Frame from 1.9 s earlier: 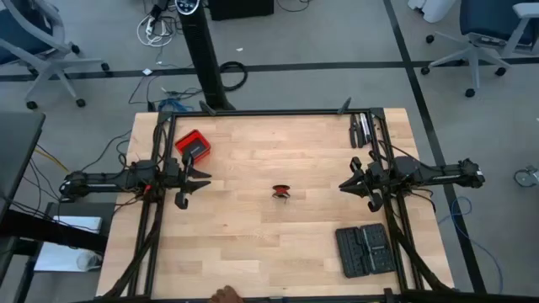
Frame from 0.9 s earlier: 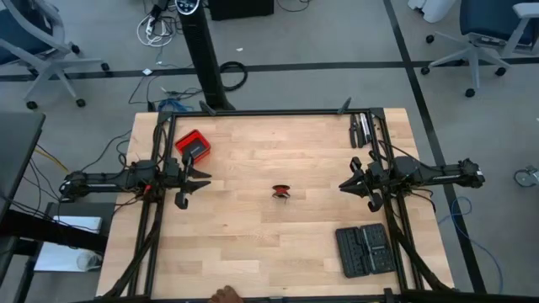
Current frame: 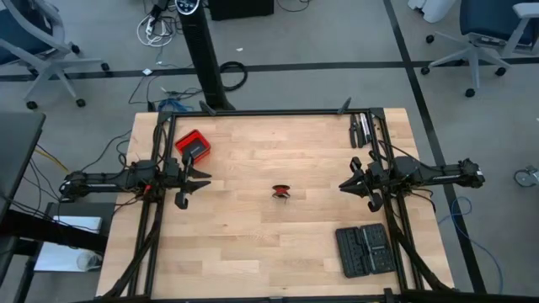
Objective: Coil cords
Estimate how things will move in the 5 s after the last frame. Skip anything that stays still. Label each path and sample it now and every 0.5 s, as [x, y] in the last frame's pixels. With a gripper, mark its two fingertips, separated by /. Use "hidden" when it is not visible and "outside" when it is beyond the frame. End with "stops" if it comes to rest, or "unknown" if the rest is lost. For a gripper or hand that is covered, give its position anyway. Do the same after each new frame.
robot's left gripper: [212, 177]/[211, 183] [211, 177]/[211, 182] [206, 170]/[205, 176] [205, 169]/[204, 175] [205, 170]/[204, 175] [205, 167]/[204, 172] [206, 166]/[205, 171] [209, 164]/[209, 169] [214, 167]/[215, 172] [216, 170]/[216, 174] [219, 166]/[221, 170]
robot's right gripper: [341, 189]/[340, 187] [341, 189]/[340, 187] [341, 189]/[340, 187] [341, 189]/[340, 187] [341, 189]/[340, 187] [341, 189]/[340, 187] [340, 179]/[340, 176] [340, 164]/[340, 162] [321, 170]/[321, 168] [302, 174]/[302, 172] [300, 173]/[301, 171]

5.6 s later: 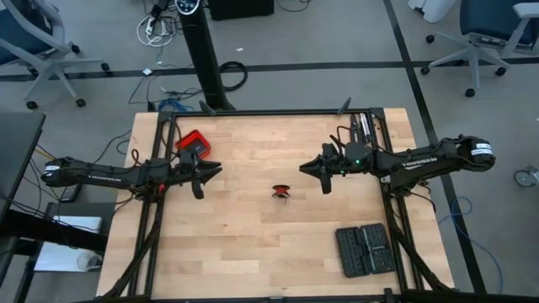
spool of red wire: [281, 192] [281, 192] [281, 192] [281, 192] [281, 192] [281, 192] [281, 192] [281, 191] [281, 184] [282, 172] [283, 170]
robot's left gripper: [221, 164]/[222, 169] [224, 171]/[225, 175] [238, 163]/[240, 168] [255, 163]/[257, 167] [257, 170]/[258, 175] [260, 184]/[261, 189] [262, 185]/[263, 190] [262, 185]/[263, 190] [262, 184]/[263, 189] stops
robot's right gripper: [300, 170]/[300, 168] [297, 177]/[297, 175] [298, 169]/[298, 167] [298, 170]/[299, 166] [290, 181]/[290, 176] [283, 188]/[283, 183] [284, 189]/[284, 184] [286, 186]/[286, 186] [287, 178]/[287, 178] [293, 167]/[293, 167] [291, 167]/[291, 167]

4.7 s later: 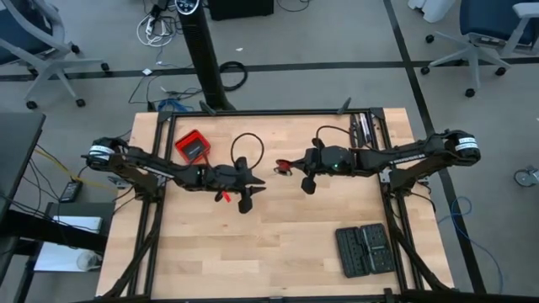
spool of red wire: [283, 167] [282, 171] [282, 170] [280, 169] [275, 170] [272, 171] [272, 170] [272, 170] [275, 170] [278, 166] [276, 161]
robot's left gripper: [265, 183]/[266, 188] [261, 178]/[262, 183] [260, 173]/[263, 181] [258, 173]/[261, 180] [263, 170]/[265, 178] [257, 167]/[260, 174] [260, 172]/[262, 180] [262, 172]/[264, 178] [260, 172]/[260, 172] [261, 174]/[261, 174] [270, 181]/[270, 181]
robot's right gripper: [291, 165]/[291, 165] [290, 168]/[290, 168] [290, 167]/[290, 167] [288, 165]/[288, 165] [284, 165]/[284, 165] [281, 168]/[281, 168] [281, 167]/[281, 167] [281, 167]/[281, 167] [281, 168]/[281, 168] [285, 162]/[285, 162] [283, 156]/[283, 156]

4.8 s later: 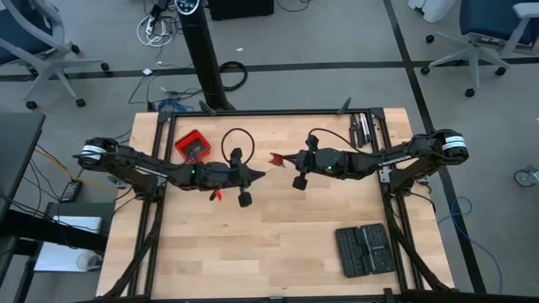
spool of red wire: [277, 160] [275, 162] [274, 154] [274, 147] [275, 140] [281, 132] [287, 124] [293, 121] [299, 136] [300, 151] [293, 168]
robot's left gripper: [265, 175]/[265, 175] [266, 180]/[266, 180] [251, 168]/[251, 168] [264, 180]/[264, 180] [261, 172]/[261, 172] [240, 168]/[240, 168] [247, 184]/[247, 184] [240, 188]/[240, 188] [221, 154]/[221, 154] [234, 165]/[234, 165] [232, 173]/[232, 173]
robot's right gripper: [284, 157]/[284, 157] [282, 160]/[282, 160] [289, 160]/[289, 160] [290, 141]/[290, 141] [281, 146]/[281, 146] [294, 163]/[294, 163] [309, 133]/[309, 133] [290, 131]/[290, 131] [288, 170]/[288, 170] [319, 125]/[319, 125] [287, 136]/[287, 136]

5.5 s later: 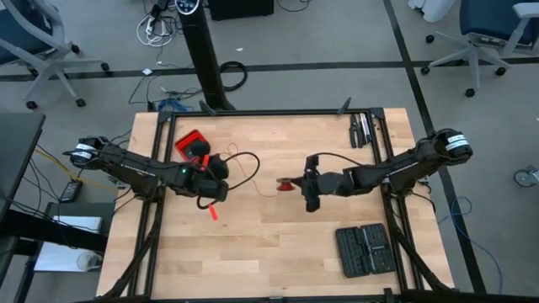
spool of red wire: [286, 184] [288, 162] [290, 140] [291, 123] [288, 125] [285, 126] [282, 127] [284, 128] [284, 132] [280, 136] [278, 136]
robot's left gripper: [218, 154]/[218, 154] [223, 159]/[223, 159] [235, 163]/[237, 172] [252, 154]/[258, 163] [269, 157]/[274, 165] [274, 151]/[279, 160] [283, 157]/[287, 166] [283, 160]/[283, 160] [272, 149]/[272, 149] [271, 145]/[275, 153] [268, 144]/[271, 149]
robot's right gripper: [292, 181]/[292, 181] [315, 146]/[315, 146] [310, 125]/[310, 125] [300, 124]/[300, 124] [294, 127]/[294, 127] [291, 130]/[291, 130] [291, 128]/[291, 128] [292, 129]/[292, 129] [293, 134]/[293, 134] [289, 136]/[289, 136] [288, 136]/[288, 136]

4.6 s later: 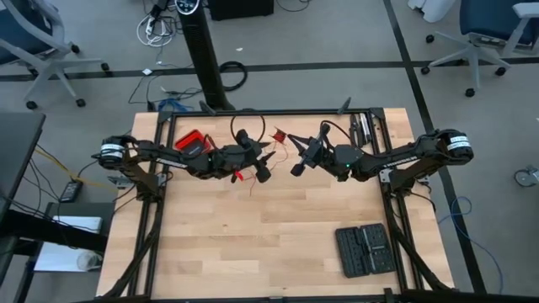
spool of red wire: [280, 136] [278, 136] [279, 142] [289, 122] [280, 138] [299, 133] [297, 148] [295, 157] [314, 123] [299, 113] [288, 117]
robot's left gripper: [270, 144]/[275, 152] [269, 145]/[270, 147] [264, 144]/[264, 144] [266, 153]/[266, 153] [264, 152]/[264, 152] [259, 154]/[259, 154] [249, 166]/[249, 166] [235, 145]/[236, 145] [248, 170]/[248, 170] [245, 179]/[245, 179] [255, 170]/[255, 170]
robot's right gripper: [288, 135]/[288, 135] [288, 136]/[288, 136] [288, 139]/[288, 139] [300, 121]/[300, 121] [289, 131]/[289, 131] [308, 139]/[308, 139] [290, 134]/[290, 134] [305, 153]/[305, 153] [326, 122]/[326, 122] [309, 109]/[309, 109] [296, 123]/[296, 123]

